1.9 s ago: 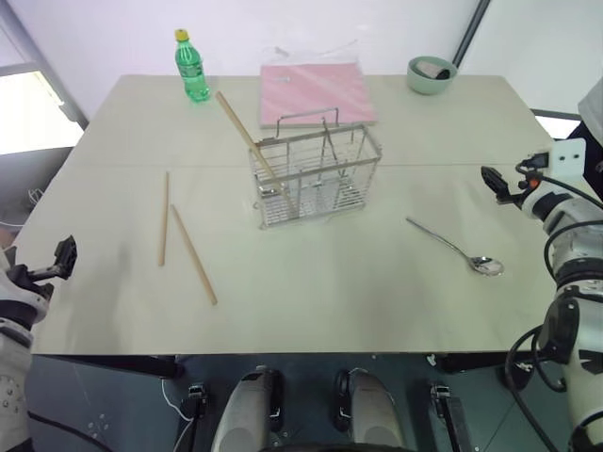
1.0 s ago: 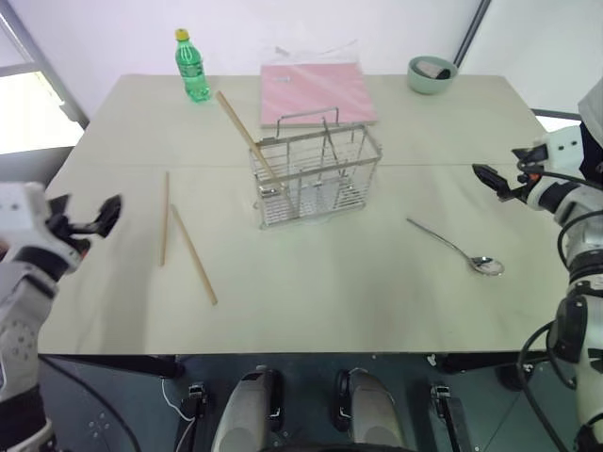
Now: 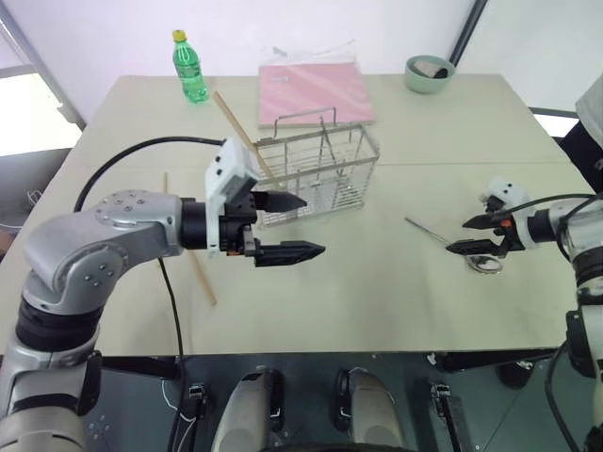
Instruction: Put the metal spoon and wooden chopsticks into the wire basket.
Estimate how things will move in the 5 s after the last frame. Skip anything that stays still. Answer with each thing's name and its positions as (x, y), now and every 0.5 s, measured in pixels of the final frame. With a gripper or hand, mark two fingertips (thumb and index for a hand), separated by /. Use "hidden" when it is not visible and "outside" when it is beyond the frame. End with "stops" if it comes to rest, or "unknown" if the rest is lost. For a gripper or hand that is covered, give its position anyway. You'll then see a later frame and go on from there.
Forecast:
metal spoon: (457, 248) (461, 236) (459, 99) (359, 66) (332, 112) (348, 147) (359, 156) (362, 156) (362, 156) (373, 158) (371, 159)
wooden chopstick: (164, 218) (164, 218) (164, 218) (164, 218) (164, 218) (164, 218) (169, 215) (171, 214) (142, 192) (182, 26) (236, 45)
wooden chopstick: (194, 254) (194, 254) (194, 254) (194, 254) (194, 254) (194, 254) (198, 251) (199, 250) (199, 250) (207, 248) (207, 248)
left gripper: (326, 249)/(307, 203) (324, 245)/(305, 200) (313, 197)/(288, 157) (311, 172)/(282, 134) (286, 152)/(252, 120) (198, 114)/(157, 110) (179, 166)/(144, 162) (175, 189)/(159, 186) (145, 176)/(135, 174) outside (241, 0)/(232, 0)
right gripper: (445, 248)/(462, 225) (451, 237)/(456, 234) (453, 108)/(456, 105) (352, 61)/(356, 57) (335, 92)/(341, 88) (396, 26)/(408, 21) (372, 166)/(373, 138) (370, 197)/(369, 165) (376, 196)/(377, 165) (386, 187)/(390, 162) (396, 184)/(403, 163)
human hand: outside (546, 98)/(551, 109) (556, 83)/(558, 92) (560, 106)/(566, 112) (581, 108)/(586, 114) outside outside outside outside outside outside

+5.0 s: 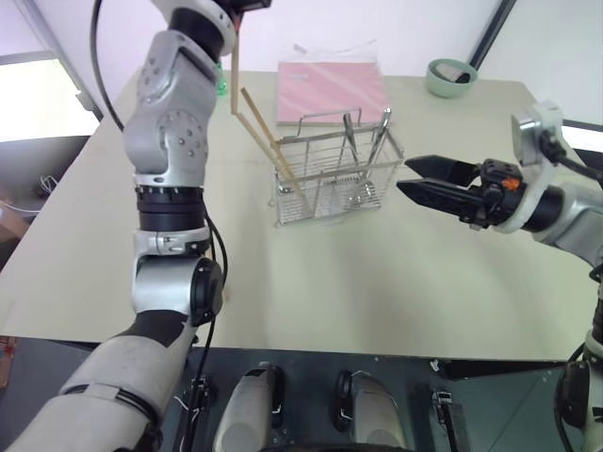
wooden chopstick: (236, 45) (178, 17) (229, 27) (270, 60) (284, 91) (294, 125) stops
wooden chopstick: (207, 248) (207, 248) (207, 248) (207, 248) hidden (207, 248) (207, 248) (207, 248) (204, 250) (173, 46) (256, 31)
left gripper: (241, 0)/(232, 0) outside outside (273, 0)/(264, 0) (289, 0)/(271, 0) (272, 17)/(217, 16) (160, 102)/(113, 96) (204, 211)/(173, 213) (194, 224)/(185, 224) outside outside
right gripper: (396, 184)/(403, 163) (395, 174)/(402, 154) (398, 173)/(406, 154) (400, 172)/(409, 154) (402, 168)/(411, 151) (403, 166)/(413, 150) (398, 171)/(407, 153) (390, 177)/(399, 157) (392, 179)/(401, 161) (396, 178)/(405, 159) (398, 174)/(408, 156)

